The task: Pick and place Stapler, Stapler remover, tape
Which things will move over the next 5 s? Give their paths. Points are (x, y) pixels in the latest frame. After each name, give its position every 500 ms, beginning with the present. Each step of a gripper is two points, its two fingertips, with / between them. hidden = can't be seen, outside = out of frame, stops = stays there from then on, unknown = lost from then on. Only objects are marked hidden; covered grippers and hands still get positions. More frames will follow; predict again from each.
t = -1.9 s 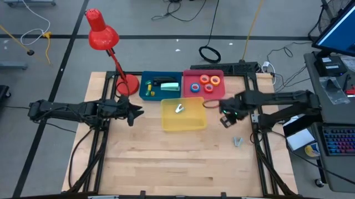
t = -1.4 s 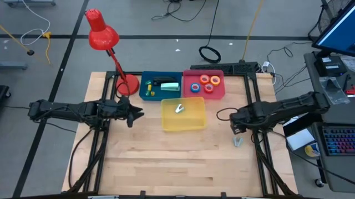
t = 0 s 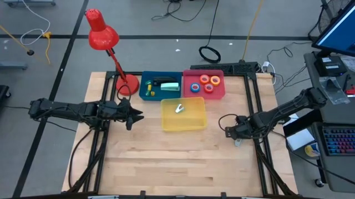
light blue stapler remover: (237, 142) hidden hidden hidden hidden hidden hidden hidden (188, 115) stops
robot's left gripper: (143, 113)/(145, 117) (143, 113)/(145, 117) (143, 113)/(145, 117) (143, 112)/(144, 117) (141, 113)/(141, 118) (139, 113)/(139, 118) (139, 113)/(139, 119) (139, 114)/(139, 119) (140, 115)/(140, 120) (146, 119)/(145, 124) (150, 109)/(150, 113)
robot's right gripper: (234, 136)/(240, 137) (233, 139)/(238, 139) (232, 140)/(233, 140) (212, 139)/(213, 139) (197, 112)/(198, 112) (188, 113)/(189, 112) (188, 118)/(189, 117) (186, 117)/(188, 115) (193, 108)/(194, 107) (200, 123)/(200, 123) (213, 118)/(213, 118)

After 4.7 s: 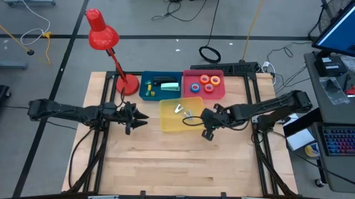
robot's left gripper: (149, 118)/(148, 123) (151, 113)/(150, 117) (159, 123)/(160, 128) (166, 135)/(167, 141) (166, 130)/(169, 135) (161, 137)/(162, 142) (134, 110)/(136, 115) (133, 110)/(135, 114) (136, 103)/(138, 108) (131, 101)/(133, 105) (137, 104)/(138, 108)
robot's right gripper: (203, 122)/(203, 122) (216, 116)/(216, 116) (225, 113)/(225, 113) (226, 111)/(226, 111) (226, 113)/(226, 113) (226, 113)/(226, 113) (226, 113)/(226, 113) (226, 113)/(226, 113) (227, 112)/(227, 111) (230, 110)/(230, 110) (226, 116)/(226, 116)

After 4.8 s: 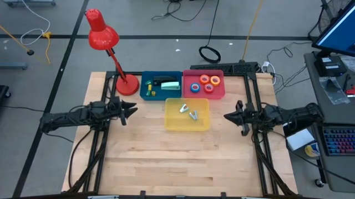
robot's left gripper: (137, 104)/(138, 108) (137, 106)/(139, 110) (138, 108)/(138, 114) (140, 112)/(140, 118) stops

